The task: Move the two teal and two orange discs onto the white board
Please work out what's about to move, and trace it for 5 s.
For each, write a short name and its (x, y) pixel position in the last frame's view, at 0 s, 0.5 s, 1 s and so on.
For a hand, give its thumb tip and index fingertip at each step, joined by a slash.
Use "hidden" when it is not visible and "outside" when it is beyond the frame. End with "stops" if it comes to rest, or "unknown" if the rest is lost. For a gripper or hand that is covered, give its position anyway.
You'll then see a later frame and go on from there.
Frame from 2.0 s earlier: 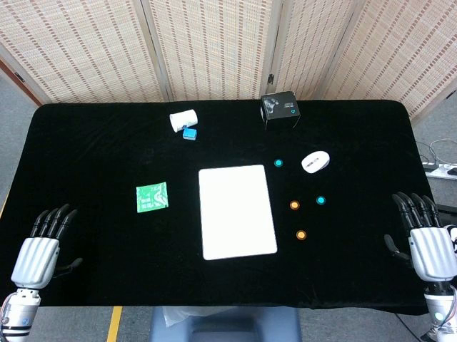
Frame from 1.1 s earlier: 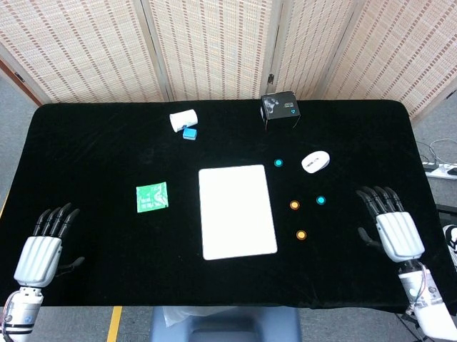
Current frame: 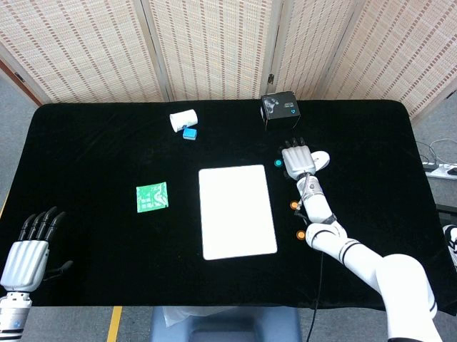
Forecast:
teal disc: (278, 163) (278, 163) (278, 163) hidden (286, 176) (286, 176) (286, 176) (286, 176) (287, 177) (267, 192) (240, 219)
right robot hand: (284, 172)/(280, 149) (279, 168)/(276, 151) (279, 169)/(276, 154) (284, 172)/(280, 155) (290, 179)/(287, 155) (291, 181)/(288, 161) (288, 180)/(285, 164) (287, 180)/(284, 166) (288, 181)/(285, 169) (269, 198)/(262, 186) (246, 222)/(233, 207)

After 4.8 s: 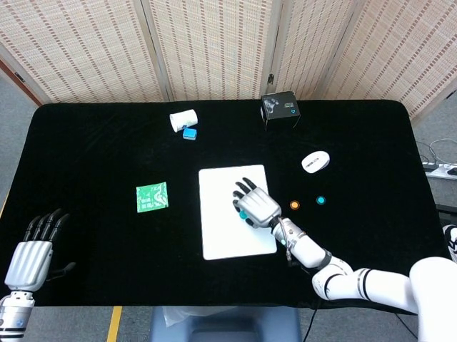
teal disc: (243, 214) (235, 226) (232, 230) stops
teal disc: (321, 200) (321, 200) hidden (321, 200) (321, 200) (321, 200) (321, 200) (317, 200) (272, 214) (245, 226) (242, 228)
right robot hand: (247, 220)/(238, 209) (246, 224)/(225, 203) (283, 212)/(268, 188) (319, 207)/(313, 184) (321, 207)/(317, 187) (322, 207)/(318, 190) (323, 206)/(319, 193) (319, 205)/(315, 193) (274, 220)/(267, 208) (249, 232)/(240, 221) (248, 230)/(236, 216)

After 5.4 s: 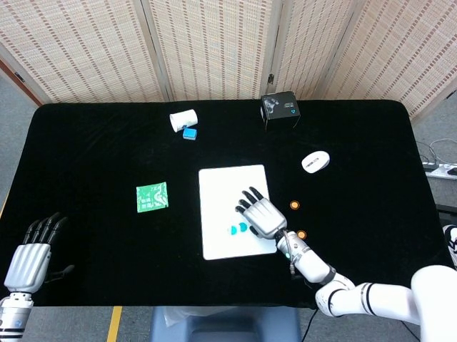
orange disc: (301, 235) hidden (301, 235) (301, 235) (302, 234) (290, 229) (249, 210) (230, 205) (224, 203) stops
right robot hand: (251, 227)/(236, 209) (295, 230)/(284, 212) (305, 240)/(296, 223) (303, 241)/(296, 227) (304, 239)/(298, 228) (293, 234)/(286, 223) (252, 216)/(245, 205) (233, 210)/(224, 196) (231, 204)/(219, 184) (269, 206)/(259, 186) (297, 210)/(289, 192)

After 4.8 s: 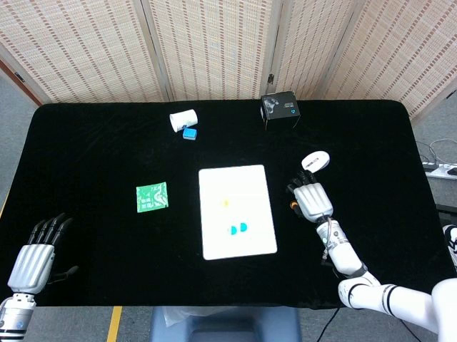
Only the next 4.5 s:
orange disc: (294, 205) (294, 205) (294, 205) (293, 204) (292, 203) (259, 201) (241, 200) (236, 200) stops
right robot hand: (296, 209)/(287, 190) (298, 212)/(293, 197) (297, 211)/(291, 197) (297, 210)/(292, 198) (296, 208)/(290, 196) (263, 207)/(256, 196) (245, 205)/(238, 195) (240, 204)/(231, 190) (256, 198)/(245, 176) (278, 189)/(268, 165)

